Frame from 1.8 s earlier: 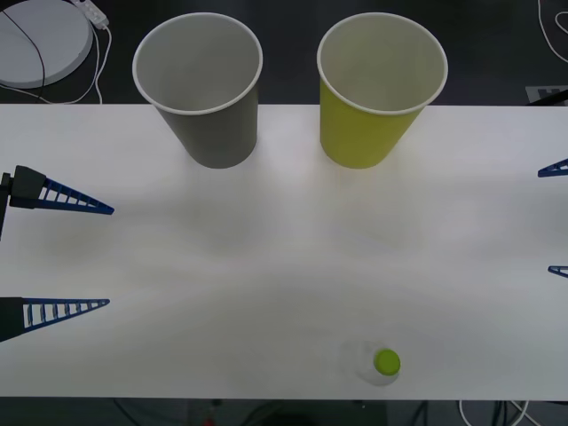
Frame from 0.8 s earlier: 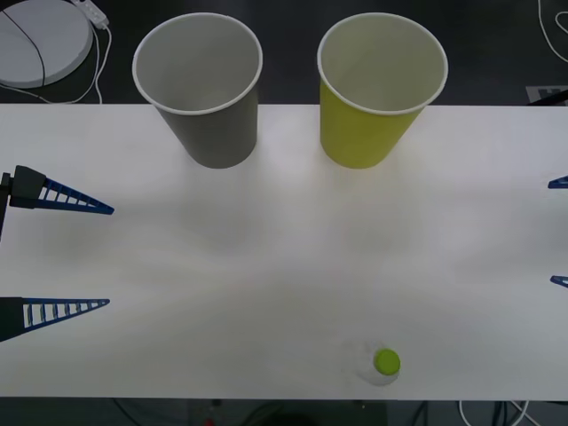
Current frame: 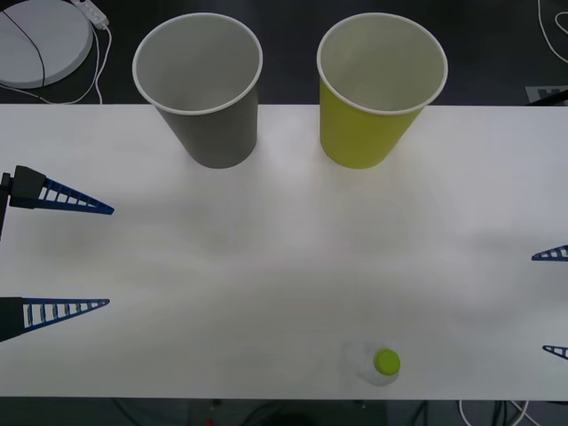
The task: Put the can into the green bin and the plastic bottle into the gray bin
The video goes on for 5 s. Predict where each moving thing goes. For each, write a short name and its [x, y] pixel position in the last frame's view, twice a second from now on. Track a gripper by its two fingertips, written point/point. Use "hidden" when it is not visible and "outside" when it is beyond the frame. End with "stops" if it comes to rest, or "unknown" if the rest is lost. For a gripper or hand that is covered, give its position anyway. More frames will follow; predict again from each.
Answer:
clear plastic bottle with green cap: [377, 363] [377, 363] [377, 363] [377, 363] [377, 363] [377, 363] [377, 363] [377, 362] [377, 361] [377, 360] [387, 353]
robot's right gripper: [550, 345]/[538, 261] [537, 377]/[524, 293] [505, 383]/[497, 303] [473, 386]/[467, 308] [448, 386]/[440, 309] [414, 388]/[405, 311] [388, 395]/[378, 318] [367, 399]/[356, 323] [361, 400]/[349, 327] [356, 369]/[354, 353] [360, 363]/[358, 352]

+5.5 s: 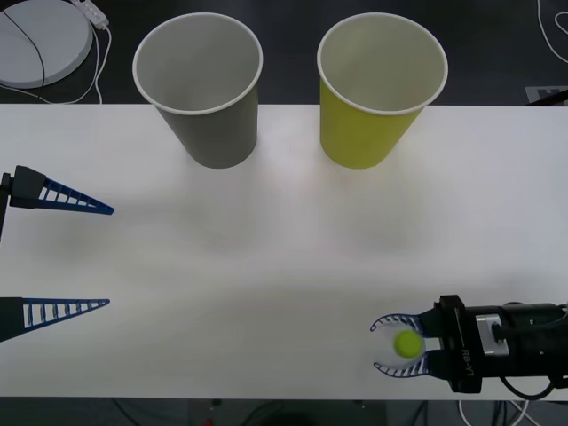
clear plastic bottle with green cap: [398, 346] [427, 328] [453, 303] [474, 274] [495, 244] [491, 208] [488, 170] [480, 118] [455, 71] [387, 46] [322, 23]
robot's right gripper: [375, 353]/[373, 342] [401, 334]/[400, 322] [423, 309]/[423, 296] [445, 271]/[447, 259] [468, 230]/[470, 218] [463, 189]/[466, 179] [451, 147]/[456, 139] [440, 91]/[444, 85] [416, 34]/[420, 29] outside outside

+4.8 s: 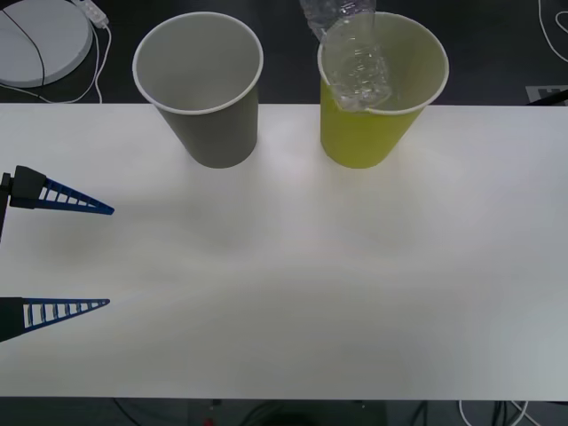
clear plastic bottle with green cap: [346, 31] [286, 11] [250, 6] [220, 4] [202, 4] [196, 4] [193, 8] [193, 34] [195, 69] [195, 84] [194, 84]

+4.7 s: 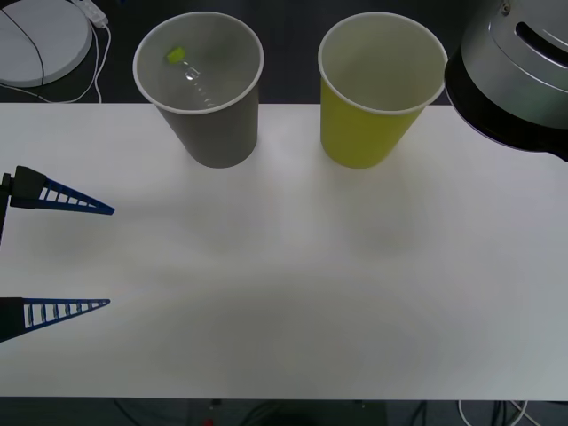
robot's right gripper: outside outside outside [208, 19]/outside [264, 53]/[285, 11] [324, 101]/[332, 49] [381, 155]/[384, 92] [430, 195]/[434, 122] [484, 232]/[480, 152] [507, 263]/[497, 178] [513, 289]/[497, 199]

